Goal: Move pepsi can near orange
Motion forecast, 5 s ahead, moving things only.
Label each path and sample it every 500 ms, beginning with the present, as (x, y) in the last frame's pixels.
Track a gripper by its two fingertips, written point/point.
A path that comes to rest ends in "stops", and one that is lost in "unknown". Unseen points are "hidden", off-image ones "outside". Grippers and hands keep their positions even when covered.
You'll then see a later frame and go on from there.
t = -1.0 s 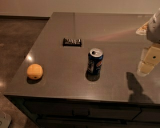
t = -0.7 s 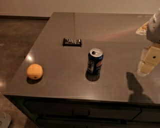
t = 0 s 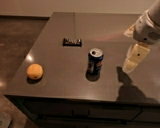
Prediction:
blue pepsi can: (95, 62) (95, 62) (95, 62) (95, 61) (95, 61) (95, 61) (88, 60) (79, 59) (69, 57) (64, 60) (60, 63)
robot gripper: (126, 71)/(124, 34) (115, 71)/(115, 36) (105, 71)/(106, 38) (98, 71)/(99, 41) (94, 68)/(95, 45) (91, 65)/(92, 49) (83, 63)/(84, 49) (74, 62)/(74, 47) (64, 60)/(64, 45) (59, 63)/(58, 48) (55, 66)/(54, 51)

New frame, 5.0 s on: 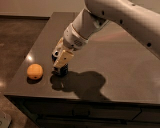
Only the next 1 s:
blue pepsi can: (60, 63) (58, 64) (57, 65)
robot gripper: (55, 66)/(54, 51) (54, 69)/(52, 51) (55, 76)/(52, 46)

